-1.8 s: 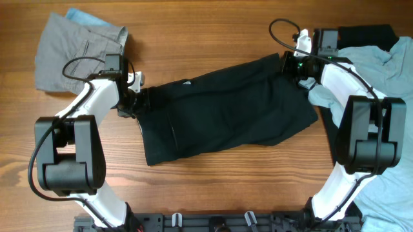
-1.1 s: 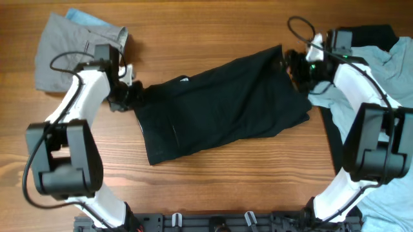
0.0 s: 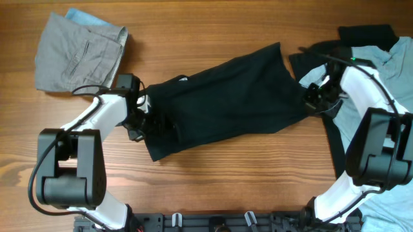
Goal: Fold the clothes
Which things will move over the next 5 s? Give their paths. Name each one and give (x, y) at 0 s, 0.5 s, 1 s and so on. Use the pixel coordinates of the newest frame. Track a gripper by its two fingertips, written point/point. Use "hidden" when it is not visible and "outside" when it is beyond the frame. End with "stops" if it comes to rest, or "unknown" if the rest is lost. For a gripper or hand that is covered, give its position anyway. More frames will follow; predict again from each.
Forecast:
black shorts: (224, 105) (218, 107) (213, 108) (215, 110) (218, 111) (220, 111) (224, 111) (234, 110) (236, 111) (209, 121) (187, 119)
robot's left gripper: (160, 134)/(160, 134) (147, 131)/(152, 128) (147, 94)/(148, 94) (131, 109)/(138, 106) (116, 111)/(142, 101) (133, 138)/(158, 126) (147, 129)/(161, 122) (163, 124)/(175, 119) (175, 122)/(181, 120) (139, 129)/(140, 129) (152, 88)/(152, 88)
robot's right gripper: (308, 113)/(310, 114) (292, 97)/(302, 105) (271, 101)/(271, 101) (275, 121)/(276, 122) (285, 111)/(287, 113) (264, 115)/(267, 116) (263, 118)/(265, 119) (263, 118)/(265, 118) (263, 117)/(265, 118) (269, 113)/(269, 113) (274, 107)/(274, 107)

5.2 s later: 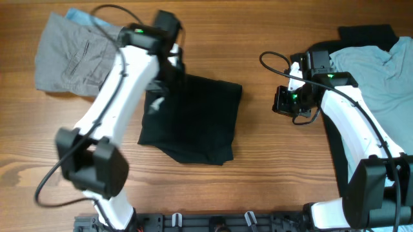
black shorts: (191, 119) (196, 121) (196, 121) (196, 121) (196, 122) (223, 130) (226, 130) (227, 130) (226, 130) (225, 122) (225, 122)
robot's left gripper: (175, 92)/(175, 92) (201, 124)/(231, 129) (166, 97)/(198, 94) (144, 94)/(174, 86) (145, 92)/(175, 84) (152, 89)/(178, 83) (168, 93)/(189, 90) (200, 117)/(200, 117) (199, 127)/(201, 127) (188, 98)/(196, 97) (182, 112)/(182, 112)
robot's right gripper: (274, 108)/(274, 108) (271, 107)/(279, 109) (254, 105)/(264, 105) (213, 105)/(236, 99) (226, 109)/(227, 109) (254, 125)/(260, 125) (263, 121)/(291, 127) (270, 106)/(270, 106) (266, 123)/(266, 123) (271, 98)/(276, 99) (272, 96)/(278, 96)

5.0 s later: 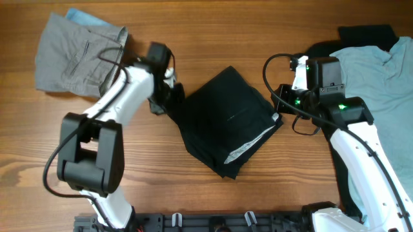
black shorts: (225, 122) (226, 120) (223, 116) (225, 116) (230, 115) (219, 105) (154, 58) (109, 35) (93, 49) (83, 57) (82, 57)
robot's left gripper: (182, 112)/(182, 112) (181, 104)/(181, 104) (160, 97)/(184, 83) (171, 133)/(195, 119) (204, 125)/(219, 115) (209, 121)/(210, 121) (158, 48)/(159, 48) (75, 26)/(75, 25) (67, 85)/(78, 59) (32, 68)/(54, 45) (127, 68)/(164, 85)
robot's right gripper: (272, 96)/(278, 96) (271, 92)/(277, 93) (259, 105)/(262, 106) (254, 117)/(256, 118) (254, 117)/(256, 117) (257, 126)/(257, 126) (263, 98)/(264, 98) (264, 104)/(265, 104) (265, 107)/(265, 107) (267, 107)/(267, 107) (281, 86)/(316, 79)

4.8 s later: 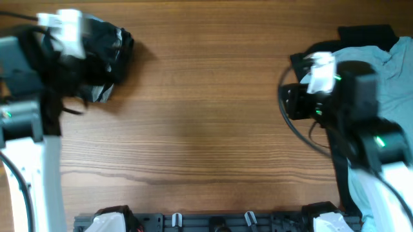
robot's left gripper: (96, 47)/(132, 51) (130, 85)/(166, 102) (128, 85)/(165, 102) (128, 85)/(165, 102) (128, 85)/(165, 102) (128, 85)/(165, 102) (128, 85)/(165, 102) (128, 85)/(165, 102) (128, 85)/(165, 102) (119, 70)/(159, 90) (104, 95)/(145, 106)
robot's right gripper: (279, 88)/(290, 87) (287, 89)/(325, 80) (289, 88)/(320, 90) (287, 92)/(321, 88) (284, 117)/(326, 89) (268, 137)/(301, 117) (263, 135)/(295, 117) stops

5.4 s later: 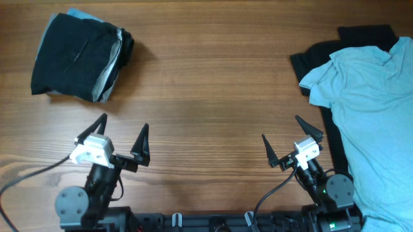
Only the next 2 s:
robot's left gripper: (107, 114)/(145, 123) (119, 117)/(152, 125) (122, 121)/(154, 128) stops

